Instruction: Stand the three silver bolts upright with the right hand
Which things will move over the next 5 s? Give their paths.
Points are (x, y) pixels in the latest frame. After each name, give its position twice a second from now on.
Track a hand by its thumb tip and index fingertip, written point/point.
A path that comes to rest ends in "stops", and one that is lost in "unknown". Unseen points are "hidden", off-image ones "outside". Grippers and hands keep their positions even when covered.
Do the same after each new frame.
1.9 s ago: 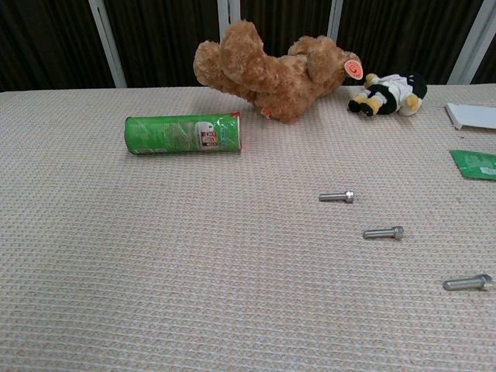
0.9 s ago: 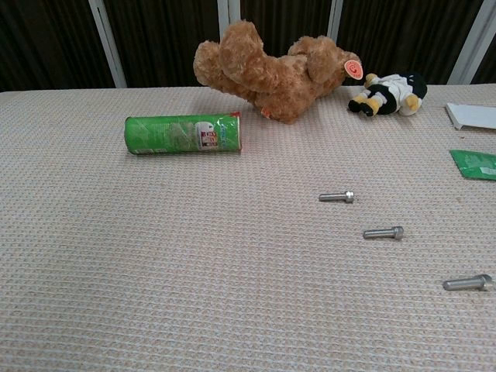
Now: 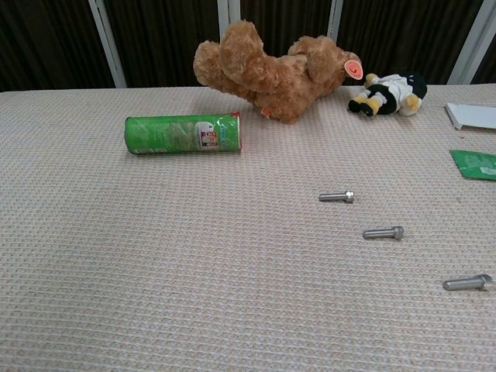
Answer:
silver bolt: (338, 197) (338, 197) (338, 197) (338, 197) (338, 197) (338, 197) (338, 197) (338, 196) (338, 198) (334, 199) (331, 186)
right robot hand: outside outside (439, 203)/(417, 157) (362, 188)/(352, 154) (335, 195)/(330, 168) (325, 202)/(324, 180) (324, 204)/(324, 186) (325, 202)/(325, 191) (324, 203)/(325, 194) (320, 203)/(322, 194) (319, 187)/(323, 176)

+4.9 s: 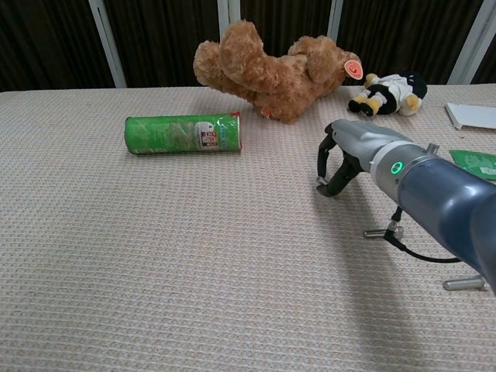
right robot hand: (318, 188)/(322, 177) (323, 184)/(327, 173) (325, 179)/(329, 168) (327, 177)/(332, 166) (328, 176)/(332, 166) (327, 176)/(326, 157) (348, 166)/(339, 124) (401, 180)/(384, 132) (410, 215)/(394, 175) (391, 230)/(381, 202) (385, 236)/(377, 216)

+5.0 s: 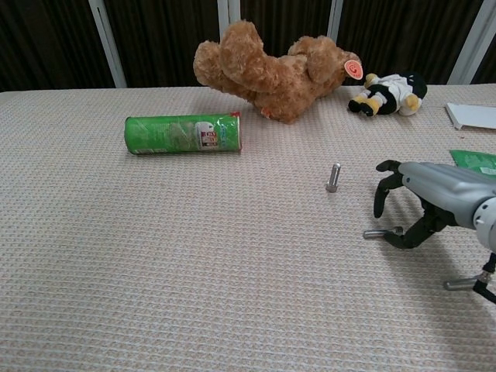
silver bolt: (384, 232) (384, 232) (384, 232) (384, 233) (384, 233) (380, 236) (378, 232) (379, 225) (379, 214) (379, 200) (383, 189)
right robot hand: (385, 236)/(377, 216) (375, 243)/(370, 224) (374, 244)/(373, 229) (374, 240)/(374, 228) (375, 239)/(377, 229) (371, 242)/(372, 231) (369, 239)/(370, 228) (368, 230)/(370, 218) (370, 217)/(372, 206) (374, 202)/(377, 191) (379, 188)/(382, 179)

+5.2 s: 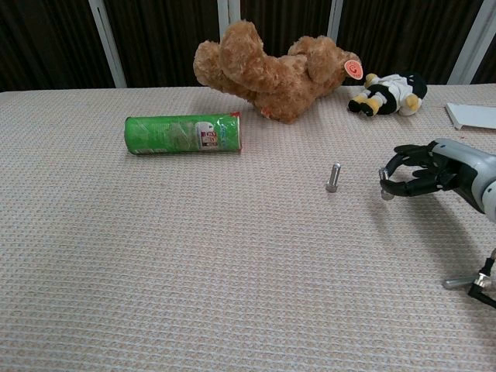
silver bolt: (386, 184) (384, 188) (387, 188) (387, 190) (387, 191) (387, 193) (382, 199) stops
right robot hand: (382, 183)/(385, 175) (381, 187)/(384, 179) (384, 185)/(387, 178) (384, 188)/(387, 181) (384, 188)/(388, 181) (384, 193)/(387, 184) (384, 195)/(386, 186) (382, 198)/(377, 181) (405, 152)/(396, 128) (475, 130)/(461, 99) (492, 225)/(490, 194)

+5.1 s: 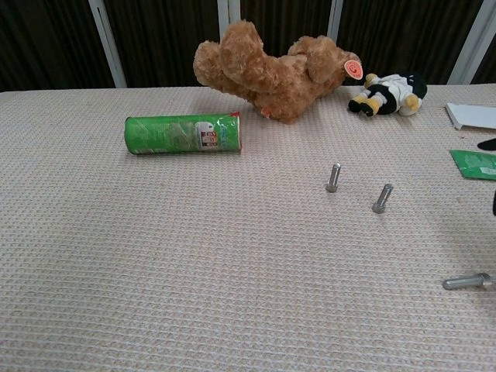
silver bolt: (469, 282) (469, 282) (469, 282) (469, 282) (469, 283) (470, 284) (471, 286) (470, 287) (462, 275) (455, 263) (456, 258)
right robot hand: (494, 244)/(494, 213) (487, 288)/(469, 258) (471, 282)/(455, 262) (464, 288)/(450, 270) (464, 292)/(453, 275) (464, 294)/(455, 278) (461, 292)/(454, 281) (457, 293)/(452, 281) (453, 277)/(449, 264) (456, 264)/(452, 250) (460, 258)/(456, 245)

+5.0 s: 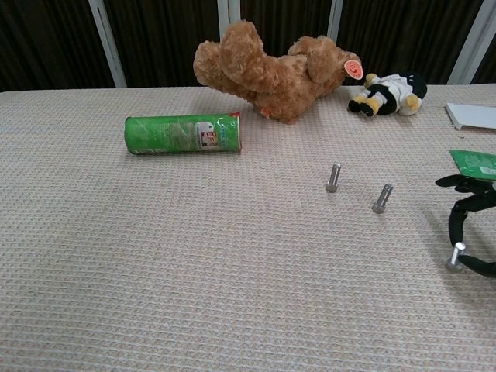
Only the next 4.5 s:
right robot hand: (460, 258)/(456, 245) (463, 258)/(458, 246) (465, 258)/(461, 246) (468, 255)/(463, 244) (471, 257)/(465, 245) (474, 260)/(457, 237) outside outside outside outside

